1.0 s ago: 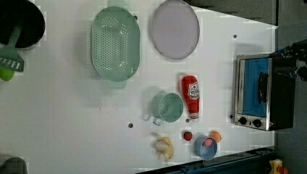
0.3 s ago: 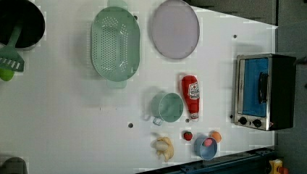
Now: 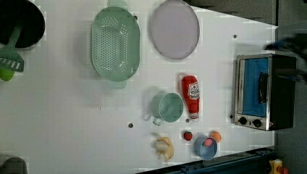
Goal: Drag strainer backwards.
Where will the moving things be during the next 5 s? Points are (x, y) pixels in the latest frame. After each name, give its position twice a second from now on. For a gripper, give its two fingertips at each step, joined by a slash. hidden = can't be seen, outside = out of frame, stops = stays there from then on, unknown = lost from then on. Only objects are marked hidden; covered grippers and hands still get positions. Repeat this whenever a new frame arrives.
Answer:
green oval strainer: (116, 44) (116, 44) (116, 44) (116, 47) (116, 50) (111, 52) (113, 59) (115, 73) (117, 87) (119, 100) (118, 112)
black robot gripper: (264, 48)/(273, 73) (177, 58)/(193, 82) (143, 57)/(153, 84) (129, 56)/(134, 81) (116, 54)/(118, 78) (112, 57)/(114, 81) (112, 65)/(114, 89) (111, 79)/(114, 103) (111, 93)/(114, 118) (110, 106)/(114, 131) (107, 117)/(112, 142)

